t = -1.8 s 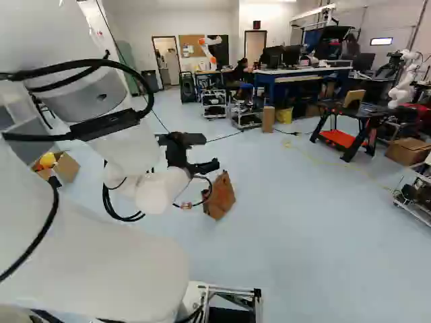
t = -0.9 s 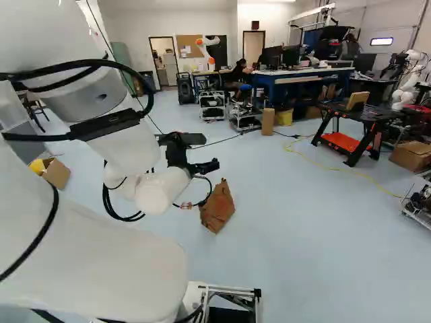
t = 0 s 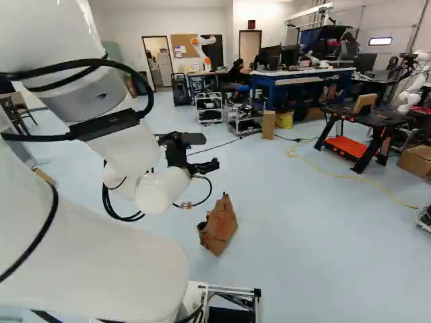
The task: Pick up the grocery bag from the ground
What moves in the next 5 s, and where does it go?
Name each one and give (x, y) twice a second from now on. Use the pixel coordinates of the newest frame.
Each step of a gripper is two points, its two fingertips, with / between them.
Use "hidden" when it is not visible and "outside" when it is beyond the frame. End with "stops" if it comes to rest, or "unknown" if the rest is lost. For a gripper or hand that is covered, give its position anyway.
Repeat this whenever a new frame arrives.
brown paper grocery bag: (218, 226) (213, 231) (207, 236) (204, 240) stops
black two-finger gripper: (182, 165)/(218, 163) (182, 164)/(218, 162) (181, 163)/(218, 162) (181, 164)/(218, 163) (181, 169)/(218, 168) (182, 179)/(217, 179) (184, 191)/(216, 191) (187, 202)/(216, 202) (189, 209)/(216, 209) (191, 213)/(217, 212) (193, 217)/(217, 217)

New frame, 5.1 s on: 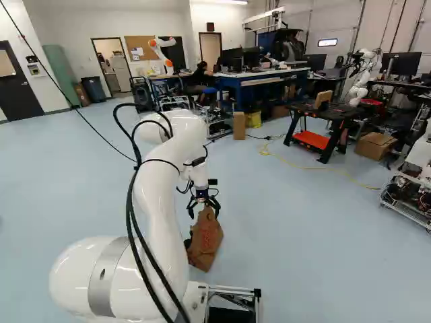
brown paper grocery bag: (204, 240) (204, 240) (204, 240) (204, 240) (205, 238) (205, 231) (205, 224) (204, 212) (202, 197) (201, 182) (199, 167)
black two-finger gripper: (193, 219)/(217, 218) (194, 221)/(216, 220) (195, 222)/(216, 221) (201, 223)/(210, 222) (204, 221)/(207, 221) (203, 215)/(206, 214) (203, 208)/(206, 207) (203, 197)/(205, 197) (203, 185)/(205, 184) (202, 171)/(205, 170) (200, 155)/(203, 154)

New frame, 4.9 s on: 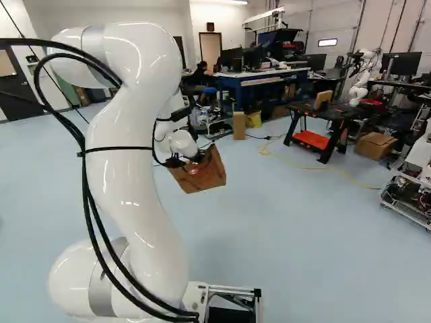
brown paper grocery bag: (199, 170) (199, 156) (201, 145) (203, 136) (204, 138) (205, 145) (207, 156) (209, 166) (209, 174) stops
black two-finger gripper: (201, 158)/(203, 157) (199, 143)/(202, 142) (198, 132)/(201, 131) (197, 123)/(200, 123) (197, 125)/(200, 125) (198, 133)/(200, 132) (198, 144)/(201, 143) (199, 154)/(202, 153) (199, 161)/(202, 160) stops

